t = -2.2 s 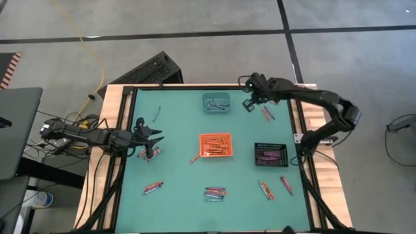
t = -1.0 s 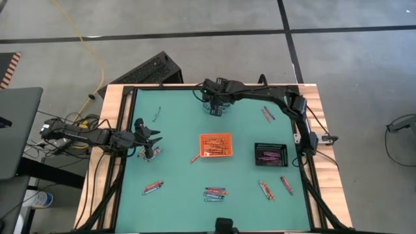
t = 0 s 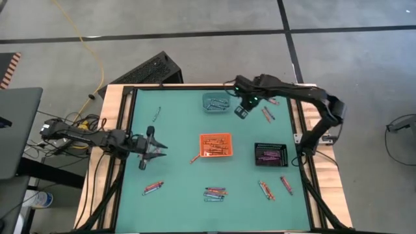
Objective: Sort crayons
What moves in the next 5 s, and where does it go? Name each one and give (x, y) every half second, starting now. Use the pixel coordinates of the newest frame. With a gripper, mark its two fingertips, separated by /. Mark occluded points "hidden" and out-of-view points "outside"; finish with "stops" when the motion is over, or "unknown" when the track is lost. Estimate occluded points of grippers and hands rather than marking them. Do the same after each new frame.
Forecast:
orange crayon: (266, 115) (266, 115) (266, 115) (266, 115) (267, 117) hidden hidden hidden hidden hidden (212, 146)
robot's right gripper: (244, 108)/(246, 106) (261, 118)/(263, 116) (263, 114)/(266, 113) (262, 114)/(265, 113) (263, 119)/(265, 118) (249, 117)/(249, 117) (217, 133)/(217, 133) (210, 149)/(211, 149) (210, 145)/(211, 142) (216, 180)/(216, 177) (214, 195)/(213, 192)

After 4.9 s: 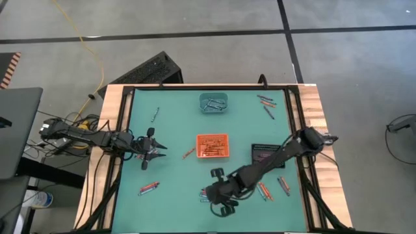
purple crayon: (211, 189) hidden hidden hidden hidden hidden hidden hidden hidden (266, 157) (266, 157)
robot's right gripper: (213, 197)/(213, 193) (214, 193)/(213, 190) (215, 192)/(215, 188) (219, 180)/(219, 180) (262, 157)/(262, 157) (271, 154)/(271, 154) (274, 155)/(275, 152) (271, 165)/(274, 161) (264, 179)/(268, 176) (269, 197)/(272, 194) (273, 200)/(276, 197)

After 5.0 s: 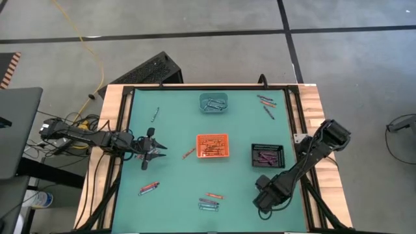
robot's left gripper: (167, 150)/(166, 155) (167, 150)/(166, 155) (167, 150)/(166, 155) (167, 150)/(166, 155) (167, 150)/(166, 155) (167, 150)/(166, 155) (167, 150)/(166, 155) (167, 150)/(166, 155) (168, 148)/(167, 154) (168, 142)/(168, 147) (168, 135)/(170, 138)
robot's right gripper: (273, 200)/(276, 197) (270, 201)/(273, 197) (272, 196)/(272, 196) (253, 178)/(253, 178) (219, 156)/(219, 155) (218, 148)/(219, 146) (225, 151)/(226, 149) (243, 176)/(244, 173) (246, 182)/(246, 179) (242, 144)/(242, 141) (248, 138)/(248, 135)

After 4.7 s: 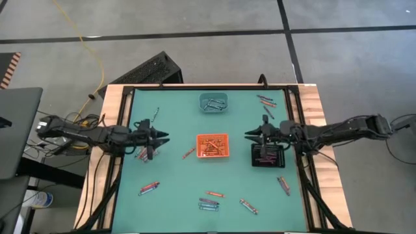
orange crayon: (143, 153) (143, 153) (143, 153) (143, 153) (143, 153) (143, 153) (143, 152) (143, 152) (142, 152) (142, 152) (167, 148)
robot's left gripper: (169, 134)/(170, 139) (166, 144)/(169, 148) (148, 144)/(152, 147) (148, 141)/(151, 144) (145, 145)/(148, 147) (148, 142)/(151, 145) (147, 143)/(151, 147) (147, 142)/(151, 146) (148, 144)/(152, 148) (147, 146)/(149, 148) (157, 136)/(157, 137)

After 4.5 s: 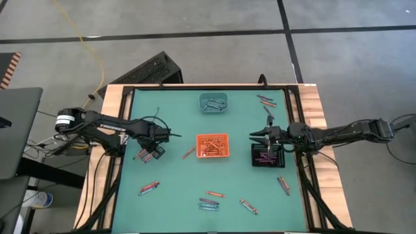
orange crayon: (142, 152) (167, 148) (192, 145) (211, 142) stops
robot's left gripper: (147, 146)/(149, 148) (157, 136)/(157, 137) (203, 128)/(203, 129) (215, 136)/(215, 137) (208, 135)/(209, 139) (170, 142)/(172, 145) (159, 157)/(161, 160) (157, 153)/(159, 157) (156, 154)/(157, 156) (170, 149)/(171, 149) (198, 137)/(198, 138)

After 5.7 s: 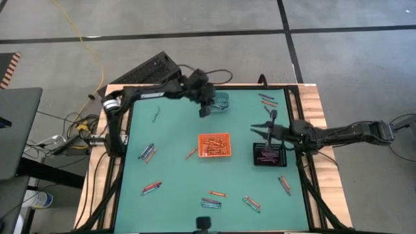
purple crayon: (269, 112) (269, 112) (269, 112) (269, 112) hidden hidden hidden hidden (255, 131) hidden hidden
robot's left gripper: (215, 102)/(215, 102) (219, 100)/(219, 101) (214, 98)/(214, 101) (198, 96)/(200, 100) (195, 111)/(197, 115) (188, 120)/(189, 124) stops
robot's right gripper: (250, 128)/(251, 125) (252, 116)/(253, 113) (251, 119)/(252, 116) (256, 114)/(257, 112) (266, 107)/(268, 105) (268, 112)/(270, 110) (267, 113)/(268, 112) (261, 112)/(261, 112) (256, 147)/(256, 147) (266, 152)/(266, 151) (266, 153)/(267, 150)

